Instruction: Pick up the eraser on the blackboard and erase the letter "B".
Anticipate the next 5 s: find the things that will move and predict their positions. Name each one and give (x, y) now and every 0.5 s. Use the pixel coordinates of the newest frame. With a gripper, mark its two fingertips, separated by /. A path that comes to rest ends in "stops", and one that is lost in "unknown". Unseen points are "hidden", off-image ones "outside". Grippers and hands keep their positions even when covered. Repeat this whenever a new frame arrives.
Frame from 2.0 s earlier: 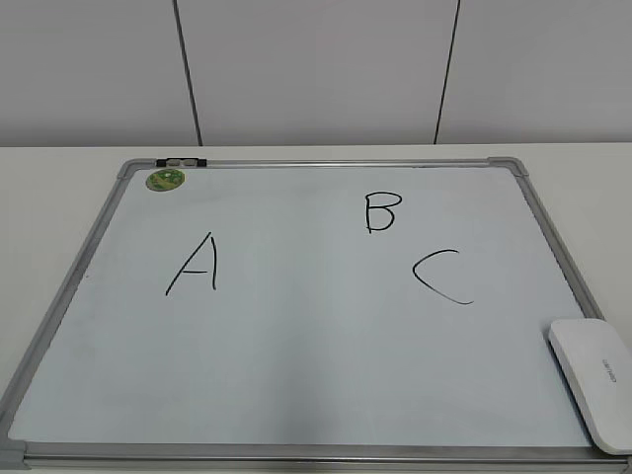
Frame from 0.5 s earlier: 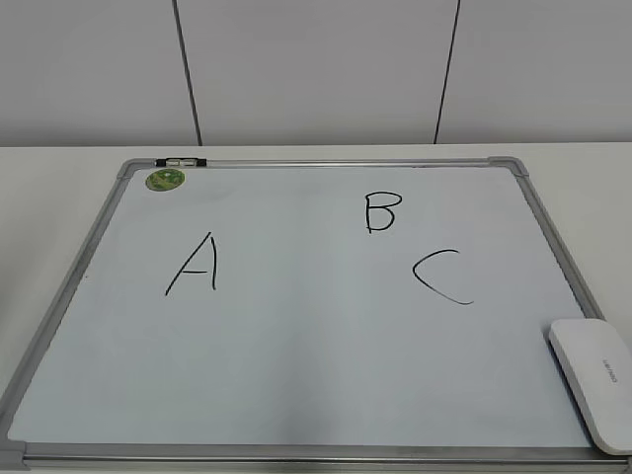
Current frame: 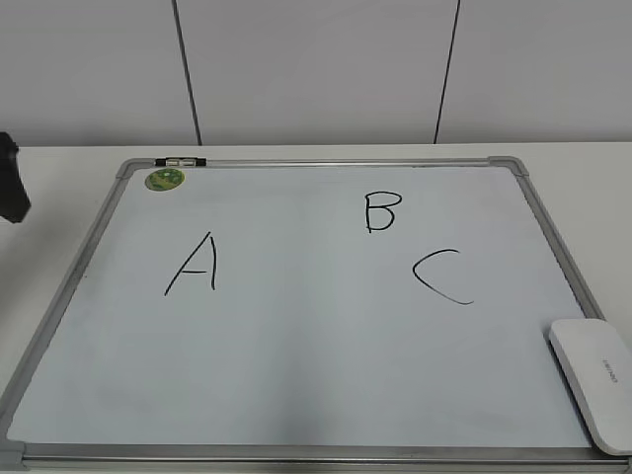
robot's left gripper: outside/(54, 196) (64, 237)/(100, 238) (71, 241)/(97, 240) (79, 245)/(104, 244) (86, 260)/(109, 259) (97, 258)/(103, 258) stops
robot's right gripper: outside outside outside outside outside outside outside outside outside (628, 347)/outside (591, 358)/outside

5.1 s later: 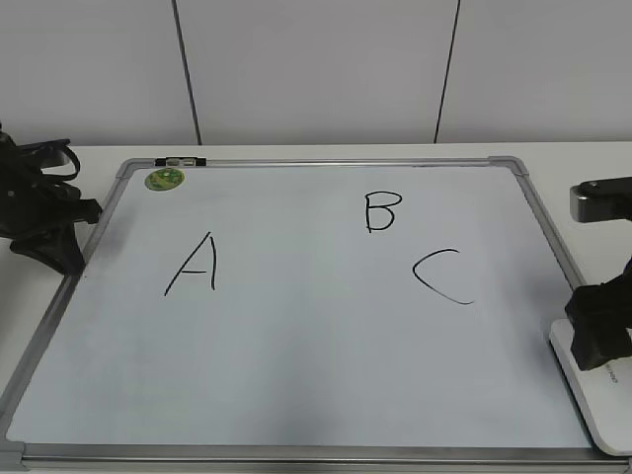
white board eraser: (600, 384) (600, 384) (600, 384) (600, 384) (600, 384) (602, 379) (605, 368) (609, 357) (561, 285) (507, 213) (453, 203)
robot's right gripper: (586, 361)/outside (581, 373)/outside (591, 368)/outside (581, 374)/outside (578, 395)/outside (574, 393)/outside (574, 394)/(630, 388) (581, 368)/outside (556, 292)/(612, 281) (475, 212)/(522, 202) (406, 188)/(445, 182)

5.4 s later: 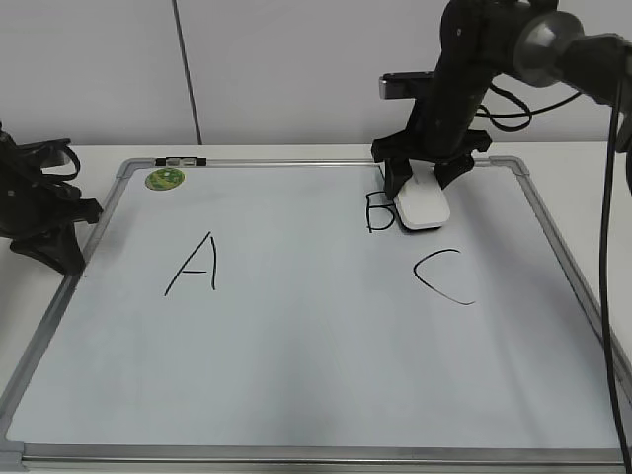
white board eraser: (415, 196) (412, 201) (390, 209) (360, 219) (359, 219) (394, 207) (427, 199) (451, 186) (495, 179) (542, 172) (566, 240)
robot's right gripper: (392, 192)/(429, 186) (390, 206)/(426, 201) (382, 212)/(418, 203) (323, 234)/(357, 218) (335, 228)/(370, 215) (376, 213)/(413, 205) (415, 204)/(452, 198) (429, 194)/(466, 187) (453, 94)/(495, 86) (510, 162)/(557, 152) (540, 242)/(589, 237)

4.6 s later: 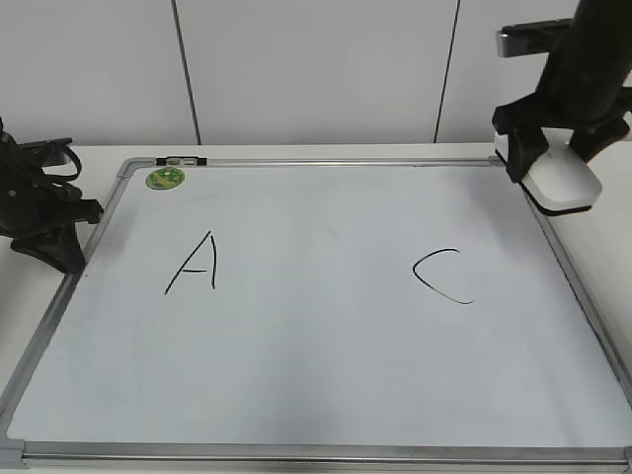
white board eraser: (548, 171) (567, 247) (553, 263) (549, 267) stops
robot's left gripper: (100, 257)/(101, 257) (100, 257)/(101, 257) (100, 257)/(101, 257) (100, 257)/(102, 257) (99, 256)/(103, 256) (82, 202)/(108, 200) (47, 136)/(82, 134) outside/(44, 27) outside outside outside
robot's right gripper: (519, 172)/(567, 163) (538, 244)/(587, 240) (525, 262)/(572, 260) (519, 267)/(570, 265) (521, 223)/(573, 220) (525, 212)/(578, 208) (565, 143)/(626, 138) outside outside outside outside

